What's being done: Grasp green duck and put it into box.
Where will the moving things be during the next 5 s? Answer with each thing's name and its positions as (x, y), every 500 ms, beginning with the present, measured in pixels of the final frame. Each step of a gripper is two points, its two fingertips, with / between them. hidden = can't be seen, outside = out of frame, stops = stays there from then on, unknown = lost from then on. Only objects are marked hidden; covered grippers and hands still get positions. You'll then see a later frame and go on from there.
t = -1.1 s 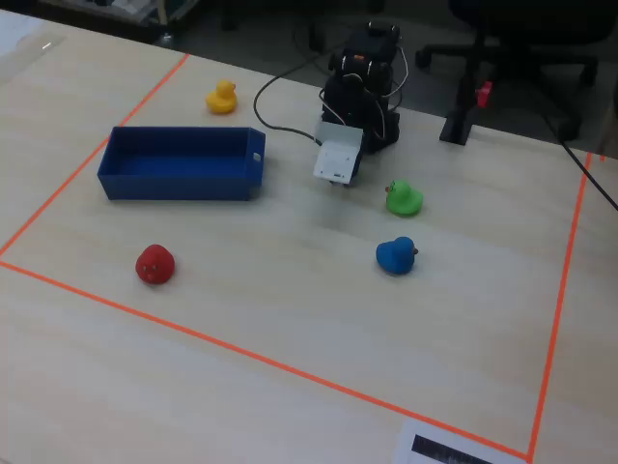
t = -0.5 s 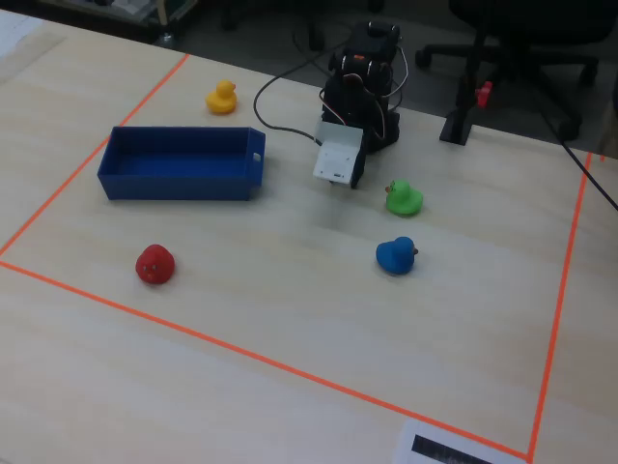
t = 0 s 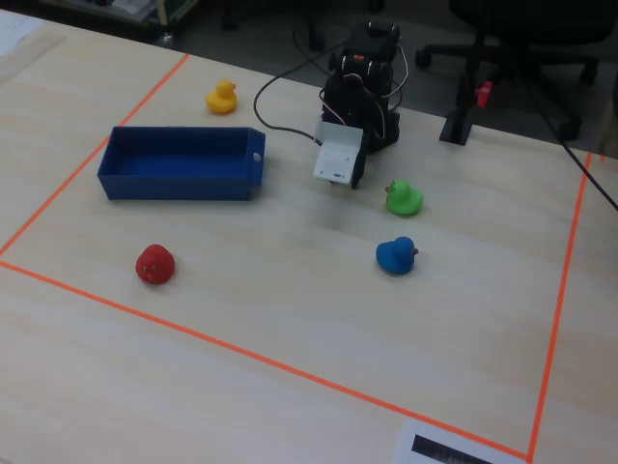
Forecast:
green rubber duck: (404, 199) (404, 199) (404, 199) (404, 199) (404, 199) (404, 199) (404, 199) (404, 199) (404, 199) (393, 197) (376, 194)
gripper: (335, 185)/(348, 188) (335, 185)/(349, 189) (335, 185)/(343, 187) (359, 163)/(359, 163) (395, 154)/(421, 150) (395, 193)/(425, 189) (381, 200)/(413, 200) (378, 195)/(409, 197) (377, 192)/(409, 195) (379, 195)/(408, 198) (378, 193)/(387, 194)

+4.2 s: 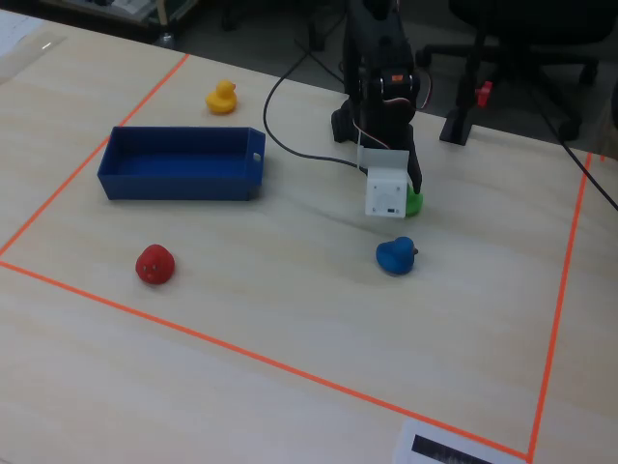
green rubber duck: (404, 199) (387, 196) (370, 193) (352, 190) (267, 166) (182, 141) (149, 141) (150, 156) (151, 162) stops
gripper: (379, 196)/(411, 199) (378, 192)/(396, 194) (376, 193)/(382, 194) (342, 186)/(348, 188) (211, 116)/(213, 119) (152, 109)/(151, 112) (152, 142)/(151, 145) (153, 144)/(155, 153) (149, 130)/(152, 142) (244, 136)/(244, 136) (325, 172)/(325, 172)

